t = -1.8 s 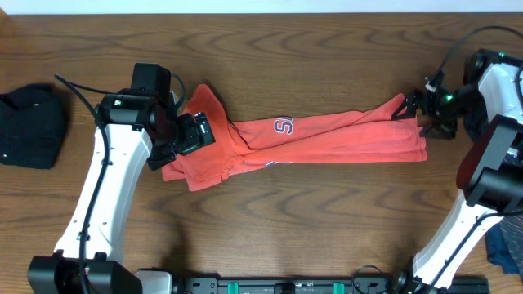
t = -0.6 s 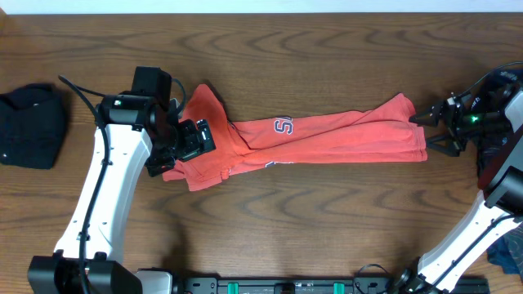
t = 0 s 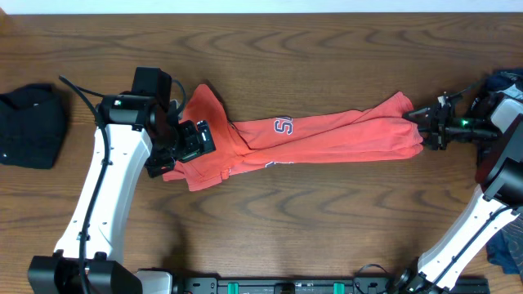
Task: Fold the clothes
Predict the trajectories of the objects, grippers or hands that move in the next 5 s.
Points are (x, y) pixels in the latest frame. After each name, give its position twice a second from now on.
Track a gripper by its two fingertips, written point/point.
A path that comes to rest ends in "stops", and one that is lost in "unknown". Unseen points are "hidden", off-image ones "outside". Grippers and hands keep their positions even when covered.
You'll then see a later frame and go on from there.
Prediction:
red t-shirt: (279, 140) (279, 140) (291, 138) (303, 137) (297, 137) (285, 138) (276, 139) (277, 139) (277, 140) (278, 140) (282, 140)
robot's left gripper: (175, 165)/(213, 149) (174, 167)/(212, 151) (174, 167)/(212, 151) (175, 167)/(213, 151) (177, 164)/(215, 148) (178, 163)/(215, 147) (178, 163)/(215, 147) (172, 157)/(208, 141) (182, 159)/(211, 143) (188, 153)/(210, 137) (222, 151)/(233, 143)
robot's right gripper: (403, 118)/(405, 132) (402, 128)/(402, 128) (421, 120)/(421, 120) (436, 104)/(436, 104) (384, 108)/(384, 108) (347, 122)/(347, 122) (320, 128)/(332, 127) (306, 111)/(329, 109) (339, 60)/(376, 61) (325, 63)/(361, 60) (324, 61)/(361, 58)

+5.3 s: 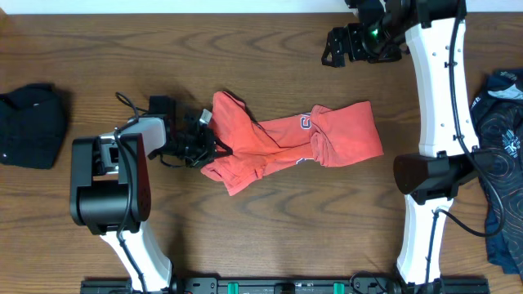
red t-shirt: (288, 140) (248, 139) (244, 139) (253, 137) (268, 136) (280, 134) (293, 132) (305, 131) (310, 132) (313, 132) (315, 132)
robot's left gripper: (230, 153)/(231, 152) (188, 149)/(189, 148) (178, 145)/(179, 144) (212, 138)/(213, 137) (249, 124)/(251, 124) (278, 128)/(279, 128) (294, 117)/(295, 117) (308, 120)/(309, 120) (314, 129)/(317, 129) (316, 120)/(342, 117) (281, 124)/(305, 118)
robot's right gripper: (323, 61)/(361, 58) (324, 62)/(361, 59) (328, 57)/(367, 54) (353, 53)/(393, 53) (354, 56)/(395, 56) (355, 57)/(395, 57) (355, 57)/(395, 57) (369, 58)/(412, 58) (381, 71)/(423, 76) stops

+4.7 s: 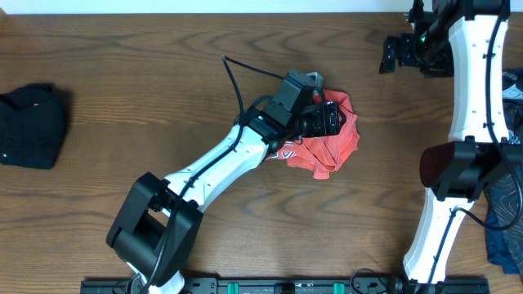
red t-shirt: (315, 132) (315, 131) (315, 131) (315, 131) (315, 131) (321, 132) (323, 133) stops
robot's left gripper: (317, 121)/(342, 119) (274, 120)/(300, 114) (294, 120)/(320, 116) (314, 129)/(334, 126) (334, 120)/(335, 120) (352, 104)/(353, 104) (356, 121)/(385, 122) (343, 108)/(369, 106) (293, 115)/(313, 109) (320, 135)/(343, 133) (347, 146)/(370, 147)

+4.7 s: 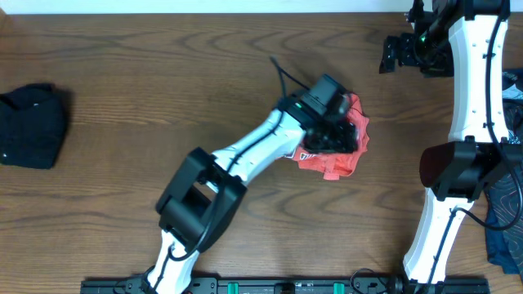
red t-shirt: (324, 135) (326, 134) (327, 134) (329, 134) (337, 133) (347, 134) (344, 129) (264, 85) (174, 72) (117, 70) (66, 67)
robot's left gripper: (336, 147)/(359, 148) (346, 143)/(367, 144) (284, 122)/(313, 114) (266, 143)/(297, 133) (289, 147)/(316, 138) (318, 154)/(319, 154) (315, 149)/(316, 149) (256, 91)/(257, 90) (162, 64)/(163, 63) (87, 38)/(88, 36) (39, 45)/(40, 43)
robot's right gripper: (381, 70)/(423, 75) (381, 71)/(423, 75) (381, 70)/(423, 75) (381, 71)/(423, 75) (380, 71)/(421, 75) (380, 71)/(421, 76) (378, 72)/(419, 76) (376, 71)/(417, 76) (368, 71)/(408, 76) (357, 73)/(397, 76) (345, 75)/(385, 76)

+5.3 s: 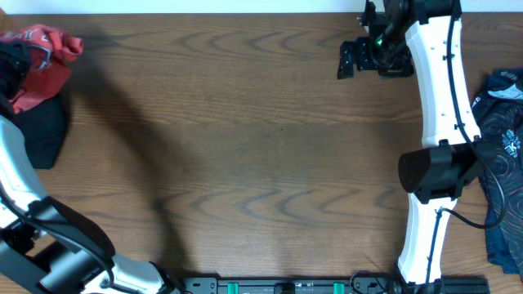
red t-shirt: (36, 65) (24, 69) (13, 67) (8, 49) (13, 44) (3, 58) (8, 72) (13, 85) (18, 99) (19, 106) (20, 112)
robot's left gripper: (19, 49)/(20, 48) outside (15, 67)/(16, 66) outside outside outside outside outside (8, 94)/(7, 92) (14, 117)/(13, 115) (5, 139)/outside
robot's right gripper: (339, 76)/(379, 77) (338, 75)/(377, 76) (325, 81)/(364, 80) (322, 81)/(361, 79) (321, 78)/(361, 76) (316, 80)/(355, 77) (305, 82)/(344, 77) (306, 87)/(346, 82) (298, 93)/(337, 86) (291, 97)/(329, 89) (290, 97)/(328, 89)

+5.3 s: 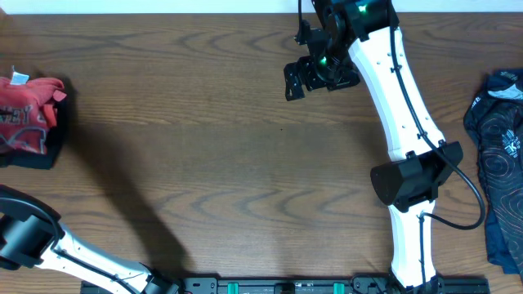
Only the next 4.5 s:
red t-shirt: (21, 114) (23, 118) (24, 119) (25, 120) (30, 125) (27, 127) stops
robot's left gripper: (23, 150)/(16, 116) (33, 120)/(33, 119) (27, 98)/(27, 97) (44, 113)/(44, 112) (53, 122)/(53, 121) (34, 108)/(33, 107) outside outside (63, 103)/(96, 107) (166, 99)/(189, 126)
robot's right gripper: (288, 98)/(325, 90) (285, 98)/(322, 91) (275, 106)/(311, 95) (274, 106)/(310, 95) (273, 106)/(309, 96) (273, 106)/(308, 96) (293, 93)/(330, 85) (355, 68)/(403, 57) (369, 74)/(422, 59) (369, 74)/(422, 59)

